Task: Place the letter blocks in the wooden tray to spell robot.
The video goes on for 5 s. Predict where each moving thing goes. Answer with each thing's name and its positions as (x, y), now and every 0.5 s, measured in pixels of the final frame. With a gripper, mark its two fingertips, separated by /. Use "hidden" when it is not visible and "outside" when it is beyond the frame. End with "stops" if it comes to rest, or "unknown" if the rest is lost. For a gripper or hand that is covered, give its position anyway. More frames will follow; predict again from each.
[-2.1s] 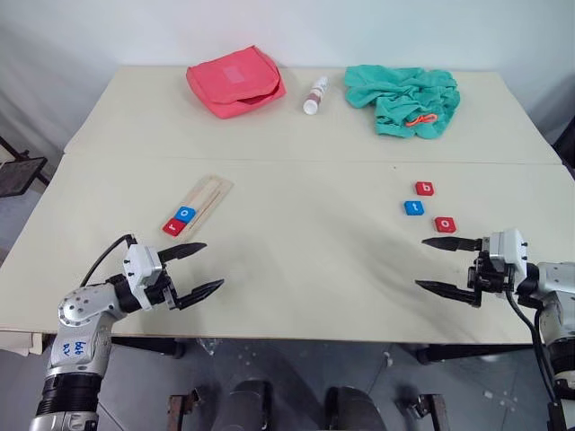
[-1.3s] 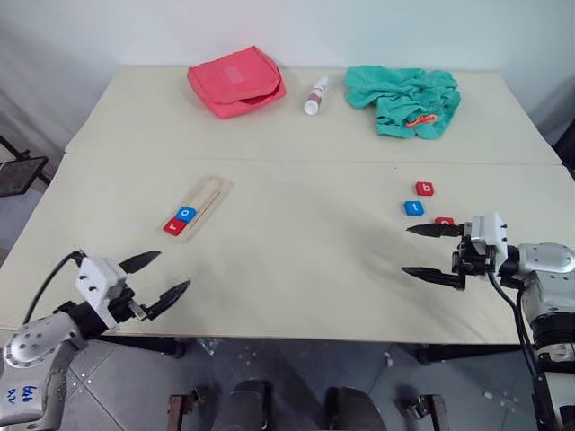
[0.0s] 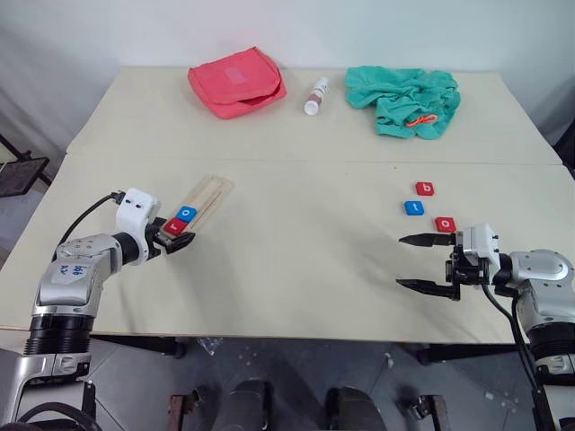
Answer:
wooden tray: (198, 208) (201, 210) (267, 239) (316, 256) (331, 265) (333, 268) (335, 268) (332, 268) (331, 267) (330, 267) (326, 267)
red letter r block: (175, 227) (177, 228) (234, 247) (279, 254) (294, 259) (296, 260) (298, 260) (296, 260) (295, 260) (293, 261) (289, 261)
blue letter o block: (186, 215) (189, 216) (250, 241) (297, 253) (312, 260) (314, 261) (316, 261) (314, 261) (313, 261) (311, 261) (307, 262)
red letter b block: (425, 189) (423, 189) (427, 189) (424, 188) (425, 188) (424, 188) (426, 189) (422, 188) (421, 187) (419, 186) (414, 184)
left gripper: (170, 222)/(196, 233) (172, 222)/(197, 236) (234, 233)/(247, 263) (283, 241)/(286, 274) (293, 244)/(295, 279) (281, 238)/(284, 277) (246, 229)/(252, 272) (243, 242)/(246, 286) (247, 239)/(251, 283) (252, 237)/(255, 281) (257, 238)/(260, 283)
right gripper: (398, 240)/(395, 280) (398, 240)/(395, 280) (402, 244)/(398, 285) (418, 253)/(408, 294) (429, 252)/(415, 293) (440, 246)/(422, 283) (464, 237)/(430, 257) (475, 243)/(437, 257) (473, 219)/(434, 232) (464, 197)/(426, 208) (434, 182)/(401, 189)

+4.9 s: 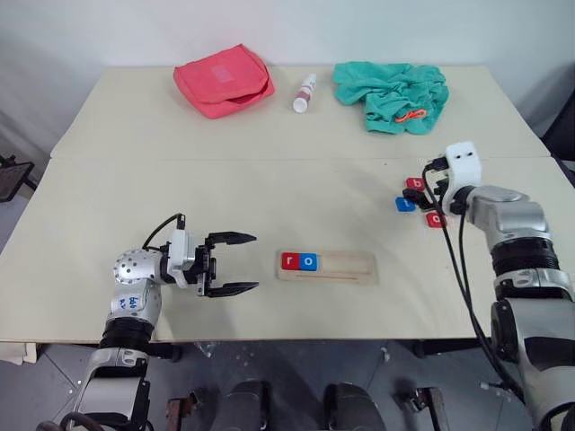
red letter b block: (415, 184) (411, 183) (410, 182) (406, 216) (407, 232) (411, 247) (414, 259) (413, 255) (411, 252) (368, 248) (341, 254)
left gripper: (257, 238)/(260, 283) (258, 239)/(262, 284) (259, 242)/(262, 286) (251, 237)/(254, 281) (252, 237)/(255, 281) (253, 238)/(257, 282) (256, 239)/(260, 284) (252, 244)/(255, 290) (247, 250)/(251, 295) (248, 244)/(252, 290) (248, 243)/(252, 289)
right gripper: (437, 182)/(402, 190) (424, 180)/(393, 186) (420, 179)/(401, 182) (416, 212)/(396, 220) (417, 223)/(397, 239) (422, 232)/(401, 258) (424, 238)/(405, 272) (417, 240)/(405, 267) (410, 242)/(405, 261) (367, 237)/(362, 257) (340, 243)/(336, 263)

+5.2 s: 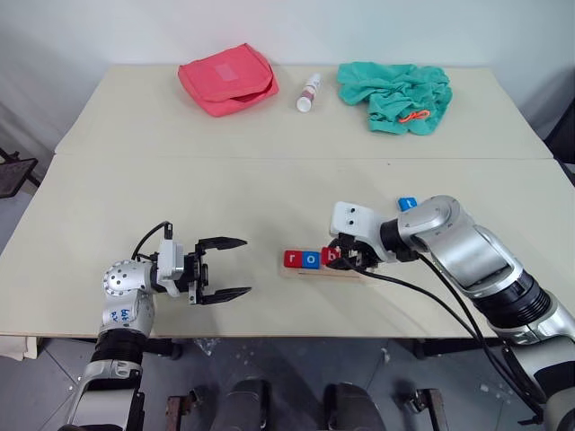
left gripper: (248, 242)/(252, 288) (249, 241)/(253, 286) (249, 239)/(253, 284) (248, 242)/(252, 288) (248, 240)/(252, 285) (247, 230)/(252, 273) (247, 229)/(253, 271) (247, 230)/(253, 273) (246, 231)/(252, 275) (246, 233)/(251, 278) (245, 237)/(250, 282)
right gripper: (329, 245)/(325, 265) (336, 245)/(330, 280) (346, 253)/(342, 272) (341, 257)/(339, 262) (353, 241)/(351, 247) (454, 237)/(425, 257) (498, 243)/(459, 260) (491, 237)/(453, 250) (475, 227)/(439, 238) (461, 219)/(426, 227) (453, 222)/(421, 225)

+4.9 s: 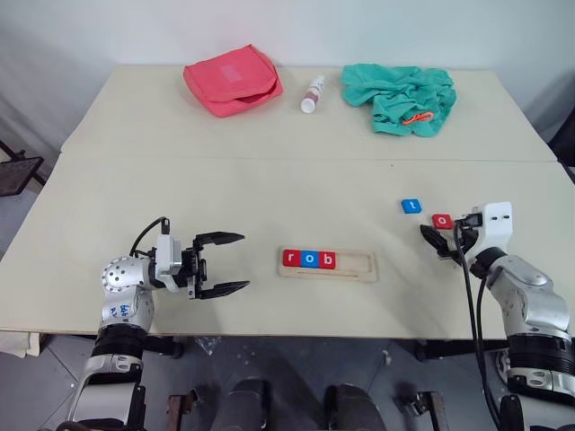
red letter o block: (442, 222) (434, 226) (422, 255) (418, 258) (418, 258) (420, 259) (404, 248) (375, 247) (358, 253) (341, 260) (342, 260)
left gripper: (245, 237)/(250, 282) (245, 235)/(251, 280) (245, 233)/(251, 277) (247, 233)/(252, 277) (249, 242)/(253, 286) (245, 254)/(250, 302) (246, 249)/(252, 295) (247, 247)/(252, 292) stops
right gripper: (456, 221)/(420, 224) (445, 227)/(424, 229) (434, 257)/(411, 257) (433, 256)/(395, 268) (422, 233)/(405, 267) (414, 244)/(407, 274) (402, 237)/(396, 257) (372, 233)/(367, 258) (356, 237)/(351, 266) (340, 240)/(334, 275) (345, 244)/(342, 263)

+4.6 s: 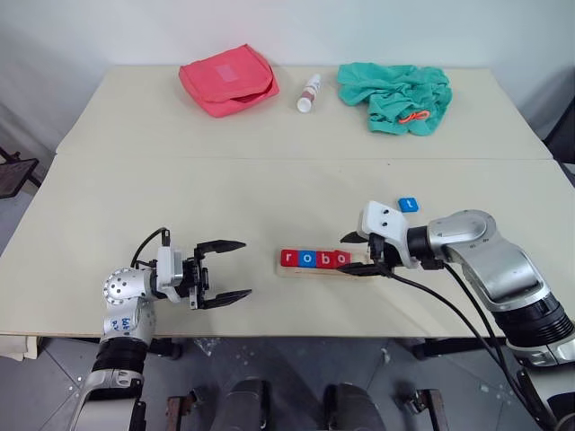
blue letter t block: (408, 205) (408, 205) (409, 205) (408, 205) (409, 205) (410, 206) (409, 206) (409, 208) (409, 209) (408, 237) (404, 252)
right gripper: (340, 241)/(336, 268) (347, 245)/(344, 262) (354, 249)/(352, 255) (352, 258)/(350, 262) (374, 240)/(368, 250) (423, 220)/(399, 236) (438, 213)/(408, 227) (429, 209)/(403, 219) (420, 206)/(399, 211) (420, 232)/(397, 235) (421, 242)/(394, 253)

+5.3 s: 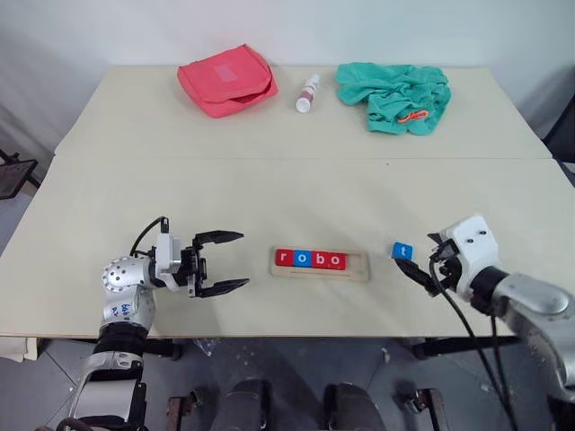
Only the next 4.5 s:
blue letter t block: (402, 251) (403, 252) (384, 255) (365, 257) (354, 259) stops
right gripper: (427, 234)/(394, 259) (405, 238)/(393, 271) (384, 242)/(375, 270) (362, 246)/(358, 268) (349, 248)/(348, 268) (349, 242)/(346, 279) (357, 248)/(354, 277) (354, 255)/(352, 273) (352, 261)/(350, 272) (350, 267)/(349, 271)

